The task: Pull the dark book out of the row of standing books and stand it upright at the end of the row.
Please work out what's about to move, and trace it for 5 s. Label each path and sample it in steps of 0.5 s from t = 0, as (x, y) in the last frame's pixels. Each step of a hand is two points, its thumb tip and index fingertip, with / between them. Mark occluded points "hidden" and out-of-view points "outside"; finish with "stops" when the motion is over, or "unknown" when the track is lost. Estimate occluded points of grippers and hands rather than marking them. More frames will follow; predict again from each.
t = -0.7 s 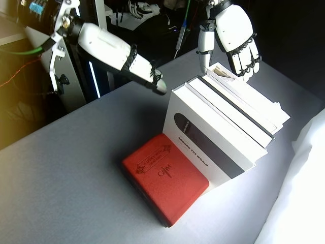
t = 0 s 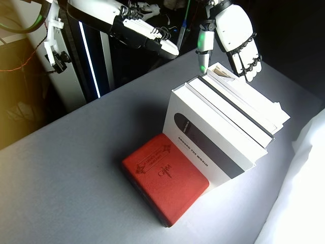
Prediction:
dark hardcover book: (215, 127) (215, 127) (215, 127) (215, 127) (215, 127) (215, 127) (215, 127) (215, 127) (215, 127) (214, 125) (208, 119)
left white robot hand: (142, 42)/(175, 49) (147, 43)/(186, 46) (153, 44)/(196, 43) (156, 41)/(201, 38) (161, 38)/(207, 33) (167, 40)/(213, 33) (171, 50)/(215, 48) (169, 63)/(212, 70) (168, 69)/(211, 77) (165, 67)/(208, 75) (155, 60)/(197, 68)

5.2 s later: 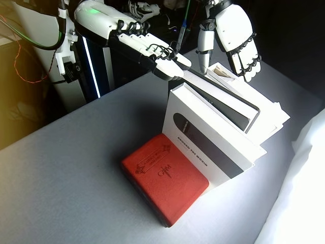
dark hardcover book: (205, 115) (196, 107) (189, 101) (181, 98) (172, 98) (162, 105) stops
left white robot hand: (150, 57)/(191, 65) (136, 51)/(174, 57) (129, 49)/(166, 55) (123, 52)/(157, 59) (114, 61)/(143, 72) (104, 71)/(129, 85) (104, 71)/(129, 85) (108, 69)/(134, 83) (119, 60)/(150, 70) (135, 62)/(168, 69) (146, 60)/(177, 61)

